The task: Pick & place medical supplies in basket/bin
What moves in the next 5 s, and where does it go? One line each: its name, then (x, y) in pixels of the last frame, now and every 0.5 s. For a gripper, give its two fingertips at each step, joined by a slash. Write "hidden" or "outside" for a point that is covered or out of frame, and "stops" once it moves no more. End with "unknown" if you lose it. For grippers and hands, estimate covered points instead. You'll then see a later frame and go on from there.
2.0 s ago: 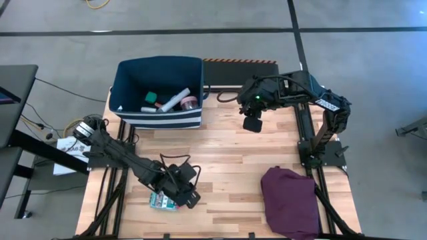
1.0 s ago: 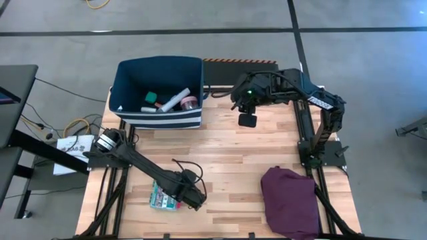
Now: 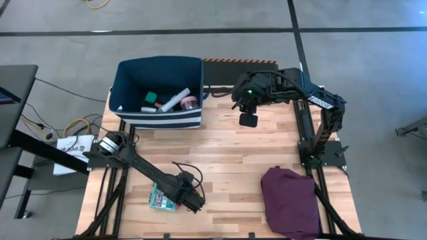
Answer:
teal and pink packet: (165, 196) (165, 190) (173, 164) (182, 132) (165, 112) (140, 95) (151, 102) (153, 105) stops
robot's left gripper: (179, 193)/(183, 195) (179, 193)/(183, 195) (179, 189)/(179, 189) (192, 163)/(192, 163) (157, 79)/(157, 79) (152, 86)/(152, 86) (163, 96)/(163, 96) (163, 103)/(167, 105) (155, 74)/(161, 77) (113, 91)/(118, 94) (139, 120)/(138, 127)
robot's right gripper: (237, 104)/(237, 98) (237, 104)/(238, 98) (237, 104)/(238, 98) (239, 105)/(240, 98) (239, 105)/(240, 99) (239, 105)/(241, 99) (239, 105)/(241, 99) (239, 105)/(241, 99) (245, 91)/(247, 85) (272, 108)/(272, 101) (277, 137)/(274, 129)

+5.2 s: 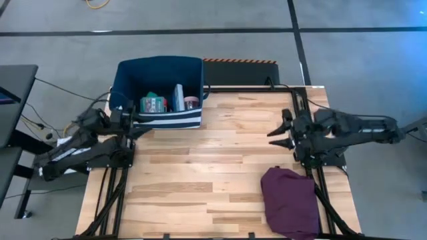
robot's left gripper: (153, 120)/(152, 127) (158, 124)/(157, 130) (147, 135)/(144, 143) (160, 149)/(156, 156) (171, 141)/(170, 147) stops
robot's right gripper: (269, 142)/(267, 135) (269, 148)/(267, 142) (266, 152)/(265, 146) (266, 152)/(264, 147) (264, 145)/(263, 140) stops

